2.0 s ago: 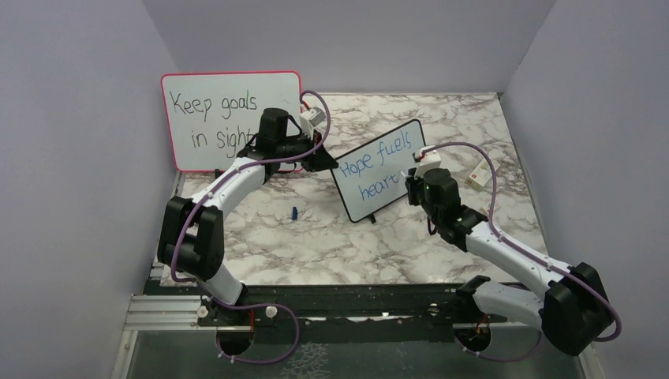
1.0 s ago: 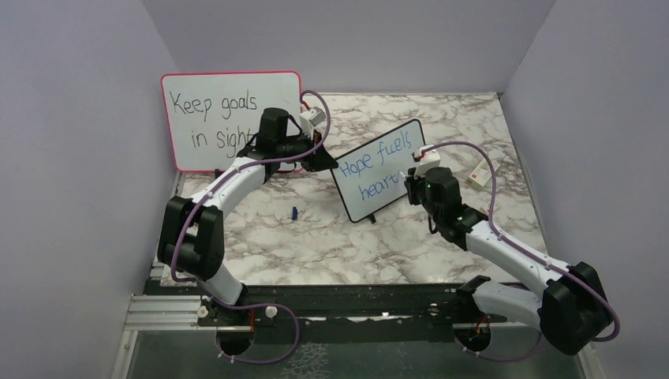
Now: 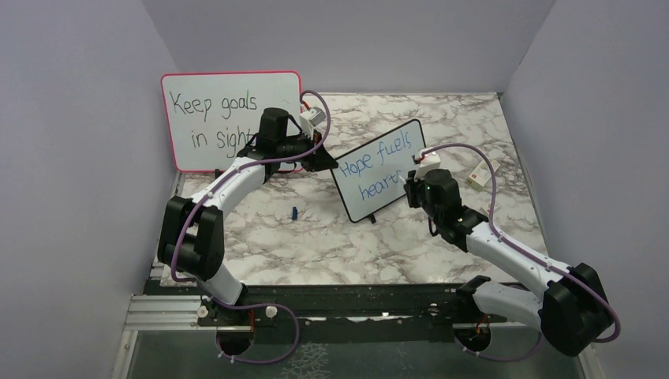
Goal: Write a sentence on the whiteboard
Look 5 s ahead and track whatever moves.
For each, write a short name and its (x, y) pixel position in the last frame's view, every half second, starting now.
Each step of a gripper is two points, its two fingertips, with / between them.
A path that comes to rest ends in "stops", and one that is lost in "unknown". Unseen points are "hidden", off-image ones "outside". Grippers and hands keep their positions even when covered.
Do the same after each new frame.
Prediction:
white marker pen: (411, 187) (413, 189) (414, 190) (412, 191) (414, 189) (420, 187) (419, 186) (426, 184) (439, 183) (456, 186) (459, 187)
robot's left gripper: (337, 164)/(337, 164) (337, 164)/(337, 164) (338, 164)/(338, 164) (338, 164)/(338, 164) (338, 164)/(338, 164) (338, 164)/(338, 164) (338, 164)/(338, 164) (338, 164)/(338, 164) (330, 163)/(337, 167) (296, 150)/(318, 156) (270, 197)/(295, 196)
robot's right gripper: (406, 184)/(409, 184) (410, 185)/(413, 184) (409, 190)/(412, 189) (408, 191)/(410, 190) (413, 186)/(416, 186) (417, 183)/(420, 182) (414, 182)/(416, 182) (422, 184)/(425, 184) (437, 179)/(440, 179) (455, 182)/(458, 182) (458, 184)/(461, 184)

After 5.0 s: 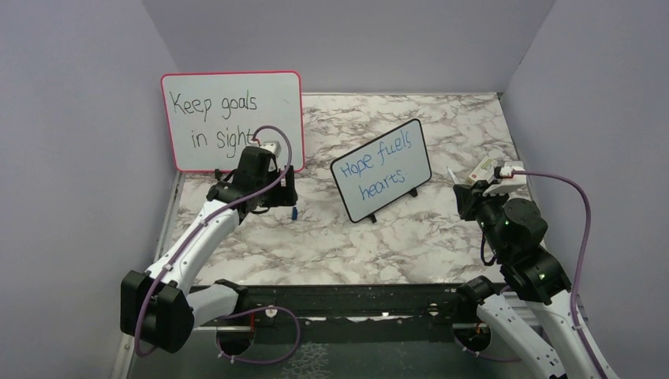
white marker pen: (459, 187) (458, 187) (458, 187) (454, 188) (450, 189) (445, 190) (427, 193) (406, 195) (391, 198) (385, 200) (382, 202)
blue marker cap: (295, 214) (295, 214) (295, 214) hidden hidden hidden hidden hidden hidden (350, 199) (350, 200)
robot's left gripper: (270, 196)/(295, 196) (281, 209)/(290, 209) (288, 213)/(296, 213) (292, 214)/(299, 214) (294, 214)/(296, 214) (291, 200)/(291, 200) (303, 186)/(303, 186) (321, 189)/(321, 189) (342, 197)/(342, 198) stops
robot's right gripper: (458, 184)/(461, 184) (457, 185)/(461, 185) (457, 185)/(461, 185) (457, 185)/(460, 185) (456, 185)/(459, 185) (447, 187)/(451, 186) (419, 194)/(422, 192) (404, 192)/(406, 190) (389, 200)/(391, 198) (386, 201)/(387, 199) (384, 202)/(385, 200)

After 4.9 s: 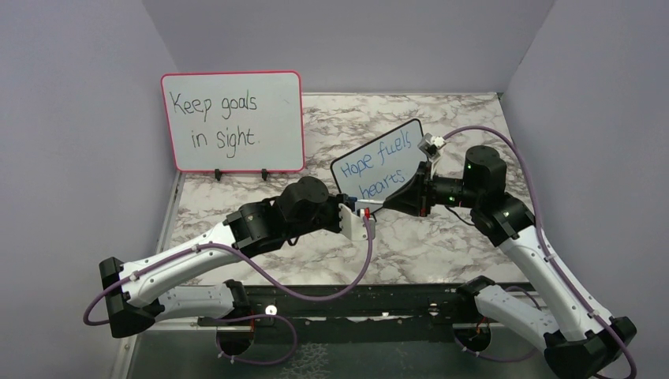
white marker pen: (383, 202) (380, 202) (379, 204) (378, 204) (377, 203) (387, 197) (407, 187) (417, 182) hidden hidden (442, 229)
blue marker cap: (350, 200) (350, 200) (352, 203) (356, 203) (358, 202) (369, 194) (392, 179) (405, 172) hidden hidden (446, 213)
robot's left gripper: (347, 199)/(347, 199) (347, 200)/(347, 200) (350, 204)/(350, 204) (358, 203)/(358, 203) (358, 205)/(358, 205) (357, 204)/(357, 204) (349, 186)/(356, 210) (274, 159)/(306, 175) (245, 173)/(279, 176) (238, 174)/(273, 174) (222, 183)/(258, 182)
robot's right gripper: (384, 202)/(385, 200) (383, 202)/(384, 200) (382, 203)/(383, 201) (380, 202)/(381, 200) (378, 203)/(378, 202) (377, 201)/(378, 200) (393, 185)/(395, 184) (437, 197)/(440, 198) (449, 212)/(451, 213) (447, 215)/(457, 223) (466, 181)/(493, 199)

